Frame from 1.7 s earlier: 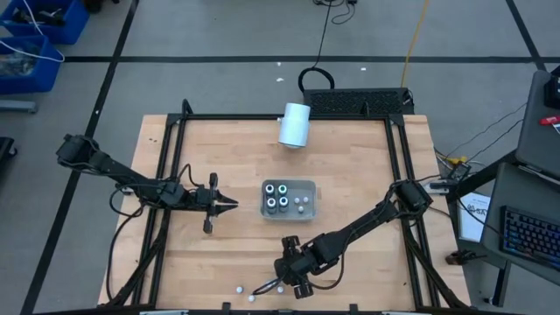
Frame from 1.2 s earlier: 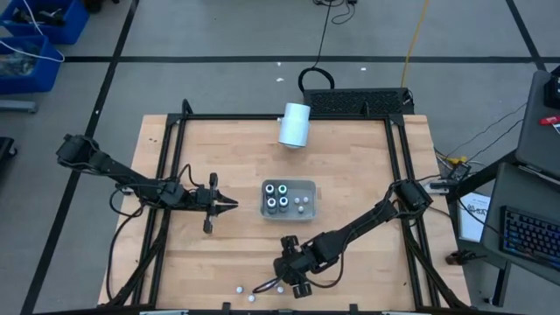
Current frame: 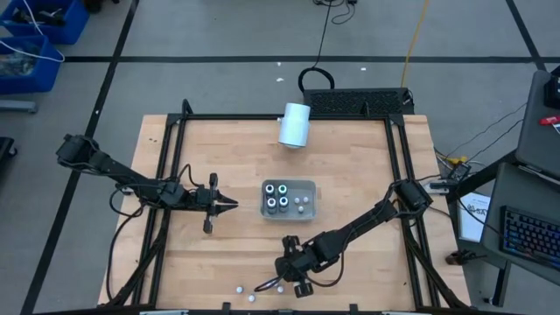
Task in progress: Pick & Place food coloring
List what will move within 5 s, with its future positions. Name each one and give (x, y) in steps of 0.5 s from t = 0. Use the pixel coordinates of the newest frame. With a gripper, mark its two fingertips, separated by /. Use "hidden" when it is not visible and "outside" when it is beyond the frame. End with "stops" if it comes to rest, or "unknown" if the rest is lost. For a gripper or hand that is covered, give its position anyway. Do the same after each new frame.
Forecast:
robot's left gripper: (239, 204)/(239, 206) (239, 204)/(239, 206) (239, 204)/(239, 206) (239, 204)/(239, 206) (239, 204)/(239, 206) (239, 204)/(239, 206) (239, 204)/(239, 206) (239, 204)/(239, 206) (239, 204)/(239, 206) (241, 211)/(241, 212) (252, 210)/(252, 210)
robot's right gripper: (286, 274)/(285, 270) (285, 252)/(285, 249) (296, 202)/(296, 199) (299, 189)/(300, 187) (299, 191)/(299, 188) (299, 189)/(299, 187) (299, 187)/(300, 185) (299, 187)/(300, 184) (299, 187)/(300, 183) (303, 183)/(304, 180) (324, 190)/(324, 190)

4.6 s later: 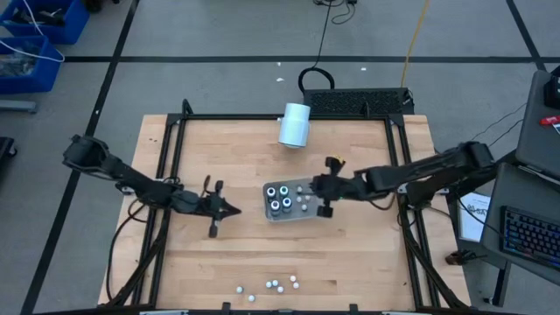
robot's left gripper: (242, 213)/(242, 213) (254, 208)/(254, 208) (259, 198)/(259, 199) (259, 192)/(259, 193) (260, 192)/(260, 192) (259, 192)/(259, 193) (258, 191)/(258, 192) (258, 191)/(258, 192) (257, 191)/(258, 193) (258, 193)/(258, 195) (259, 200)/(259, 201)
robot's right gripper: (308, 185)/(308, 184) (328, 190)/(328, 190) (322, 200)/(322, 200) (317, 206)/(317, 206) (313, 209)/(313, 209) (320, 209)/(320, 209) (320, 215)/(320, 215) (319, 219)/(319, 219) (314, 224)/(314, 224) (326, 215)/(326, 215) (335, 213)/(335, 213)

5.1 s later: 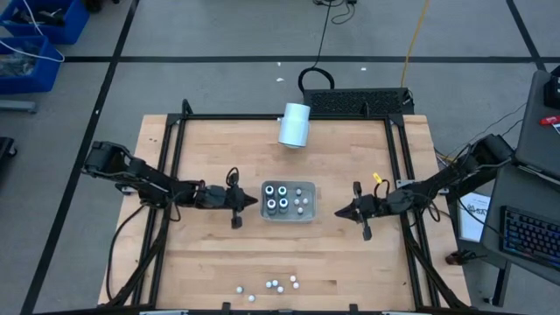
robot's left gripper: (259, 201)/(259, 202) (259, 199)/(259, 200) (257, 202)/(257, 202) (256, 205)/(256, 205) (254, 225)/(254, 226) (236, 264)/(236, 264) (231, 285)/(231, 289) (238, 285)/(238, 301) stops
robot's right gripper: (334, 213)/(334, 213) (334, 213)/(334, 213) (333, 209)/(333, 209) (336, 219)/(336, 219) (329, 193)/(329, 193) (332, 209)/(332, 209) stops

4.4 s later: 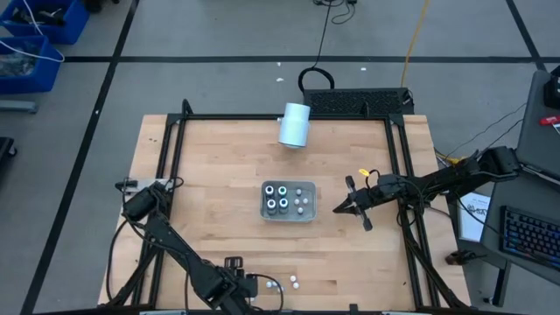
robot's left gripper: (243, 283)/(242, 299) (242, 285)/(242, 302) (243, 285)/(243, 299) (242, 290)/(242, 296) (241, 288)/(240, 301) (241, 289)/(240, 298) (239, 295)/(238, 298) (251, 269)/(250, 272) (296, 203)/(295, 206) (305, 188)/(304, 191) (307, 194)/(305, 197)

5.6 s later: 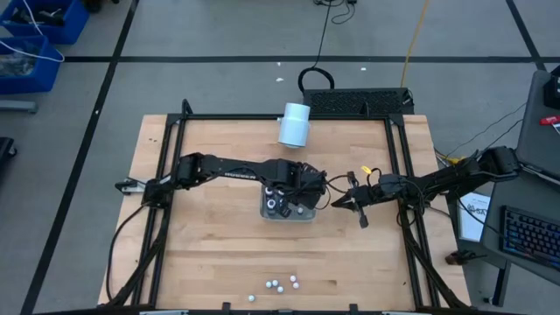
robot's left gripper: (303, 193)/(301, 196) (302, 207)/(300, 210) (299, 210)/(297, 213) (297, 211)/(295, 215) (299, 210)/(294, 217) (278, 229)/(275, 237) (240, 232)/(240, 233) (238, 216)/(238, 216) (235, 200)/(235, 200) stops
robot's right gripper: (330, 203)/(330, 203) (330, 203)/(330, 203) (330, 203)/(330, 203) (330, 203)/(330, 203) (330, 203)/(330, 203) (331, 204)/(331, 204) (331, 204)/(331, 204) (331, 204)/(331, 204) (321, 231)/(321, 231) (298, 265)/(298, 265) (292, 289)/(289, 286)

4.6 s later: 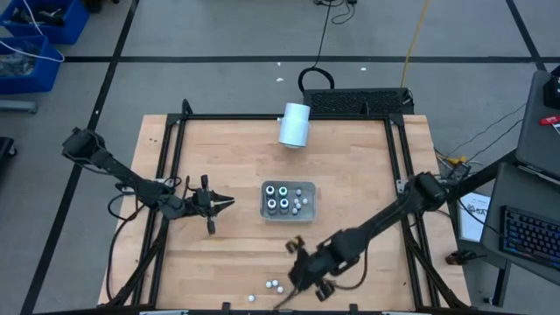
robot's right gripper: (295, 272)/(295, 272) (291, 289)/(287, 284) (290, 299)/(284, 293) (290, 288)/(285, 282) (285, 288)/(280, 281) (293, 280)/(288, 274) stops

